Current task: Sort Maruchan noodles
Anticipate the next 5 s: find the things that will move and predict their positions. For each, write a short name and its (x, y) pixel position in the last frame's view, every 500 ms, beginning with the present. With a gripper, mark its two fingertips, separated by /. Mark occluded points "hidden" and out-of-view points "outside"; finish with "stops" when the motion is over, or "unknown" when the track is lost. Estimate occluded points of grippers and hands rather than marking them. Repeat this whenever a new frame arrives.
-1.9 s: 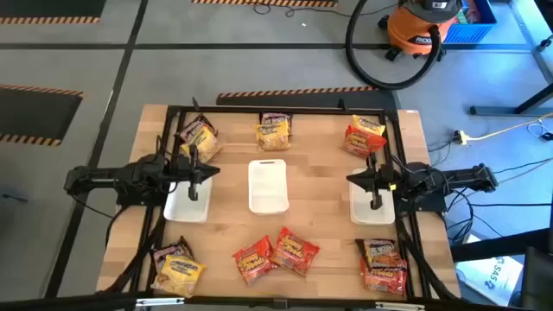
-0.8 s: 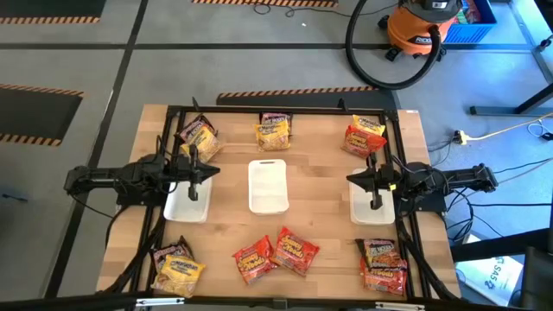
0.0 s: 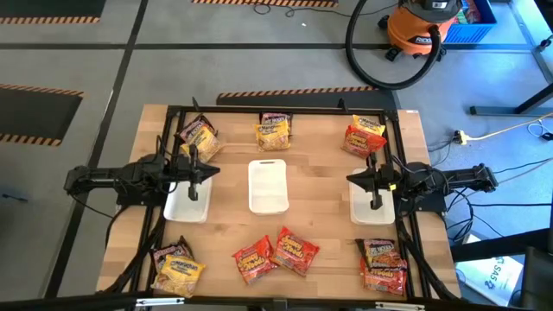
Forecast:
robot's left gripper: (220, 170)/(220, 171) (218, 166)/(218, 167) (215, 154)/(215, 155) (232, 150)/(233, 151) (249, 154)/(249, 155) (254, 153)/(254, 154) (260, 152)/(260, 153) (260, 136)/(260, 137) (263, 155)/(263, 156) (263, 167)/(263, 168) (264, 171)/(264, 172)
robot's right gripper: (347, 179)/(347, 179) (347, 178)/(347, 178) (350, 161)/(350, 161) (342, 150)/(342, 150) (323, 140)/(323, 139) (290, 138)/(295, 129) (290, 144)/(294, 134) (289, 135)/(294, 125) (276, 120)/(279, 110) (275, 123)/(276, 115) (274, 130)/(275, 122)

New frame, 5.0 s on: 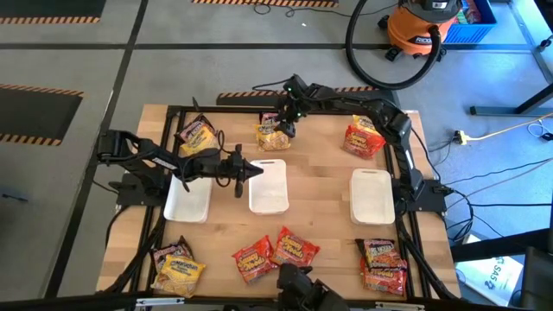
robot's left gripper: (264, 171)/(264, 172) (264, 170)/(264, 171) (264, 170)/(264, 171) (261, 160)/(262, 161) (254, 146)/(257, 151) stops
robot's right gripper: (274, 130)/(275, 122) (277, 135)/(278, 129) (276, 134)/(276, 134) (274, 133)/(274, 133) (276, 129)/(276, 129) (280, 126)/(282, 120) (279, 137)/(283, 128) (280, 140)/(282, 135) (279, 145)/(281, 139) (284, 138)/(284, 137) (284, 132)/(284, 132)

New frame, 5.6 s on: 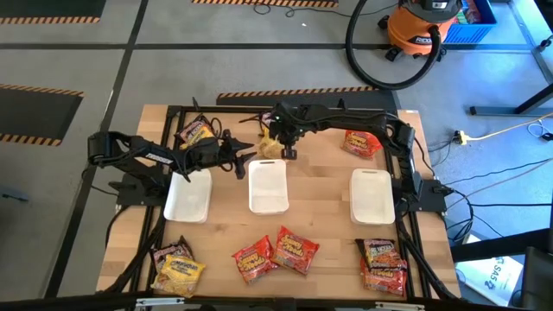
robot's left gripper: (255, 146)/(257, 153) (254, 146)/(256, 152) (254, 146)/(256, 153) (254, 148)/(256, 154) (254, 148)/(256, 154) (254, 148)/(256, 154) (254, 147)/(256, 154) (254, 145)/(257, 152) (256, 136)/(260, 146) (257, 127)/(262, 138) (261, 131)/(265, 143)
robot's right gripper: (280, 141)/(280, 141) (295, 139)/(297, 135) (286, 133)/(291, 125) (283, 141)/(288, 135) (281, 150)/(285, 145) (280, 154)/(282, 151) (282, 145)/(282, 145) (278, 141)/(278, 141) stops

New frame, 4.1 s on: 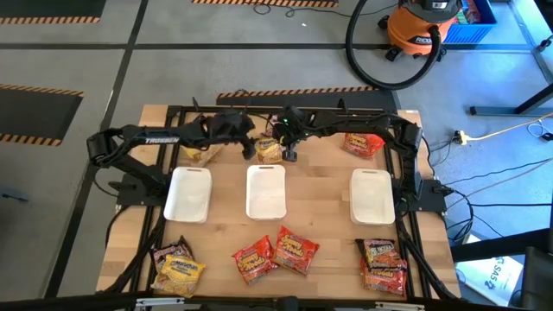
yellow Maruchan noodle packet: (270, 149) (268, 149) (267, 149) (267, 148) (267, 146) (269, 143) (269, 145) (268, 155) (267, 164) (268, 168) (269, 169)
robot's left gripper: (255, 127)/(261, 137) (255, 124)/(261, 136) (263, 133)/(266, 144) (266, 141)/(268, 152) (267, 142)/(268, 147) (264, 138)/(265, 144) (265, 147)/(266, 154) (266, 164)/(266, 171) (265, 161)/(266, 168) (263, 160)/(264, 167) (266, 164)/(267, 171)
robot's right gripper: (277, 142)/(277, 142) (276, 142)/(276, 142) (275, 140)/(275, 140) (275, 140)/(275, 140) (276, 142)/(276, 140) (303, 149)/(303, 139) (307, 172)/(308, 162) (301, 182)/(302, 173) stops

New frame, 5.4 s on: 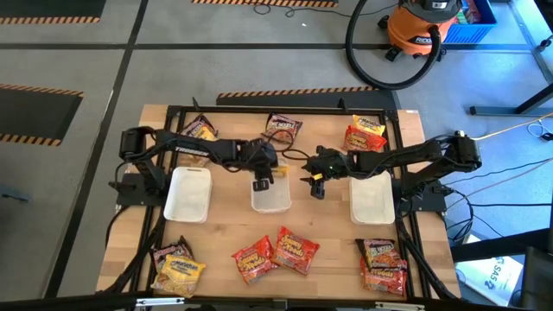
robot's left gripper: (270, 164)/(271, 171) (270, 161)/(272, 172) (268, 155)/(271, 165) (266, 152)/(270, 162) (252, 139)/(256, 150) (222, 125)/(227, 135) (204, 122)/(212, 131) (200, 122)/(211, 133) (197, 122)/(210, 133) (194, 132)/(207, 141) (197, 138)/(210, 146)

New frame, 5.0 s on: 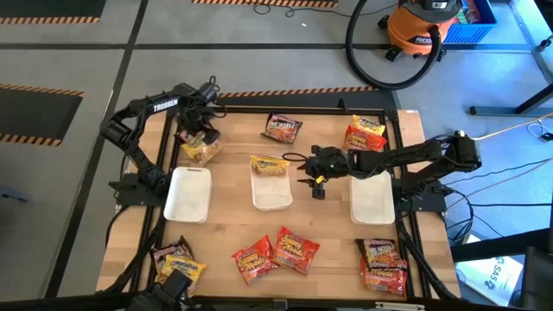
yellow Maruchan noodle packet: (202, 148) (207, 154) (211, 157) (215, 159) (219, 155) (223, 155) (237, 158) (258, 159) (268, 158) (272, 158) (273, 159)
robot's left gripper: (197, 138)/(210, 146) (204, 145)/(214, 152) (210, 153)/(216, 158) (214, 156)/(216, 158) (220, 150)/(220, 150) (220, 148)/(220, 148) (232, 154)/(232, 154) (250, 153)/(250, 153) (262, 150)/(262, 150) (266, 153)/(266, 153) (268, 157)/(268, 157)
robot's right gripper: (297, 180)/(297, 171) (297, 180)/(297, 170) (297, 180)/(297, 170) (297, 180)/(297, 170) (297, 180)/(297, 170) (299, 174)/(300, 164) (287, 172)/(291, 157) (275, 171)/(278, 156) (273, 171)/(276, 156) (273, 162)/(278, 148) (274, 161)/(276, 154)

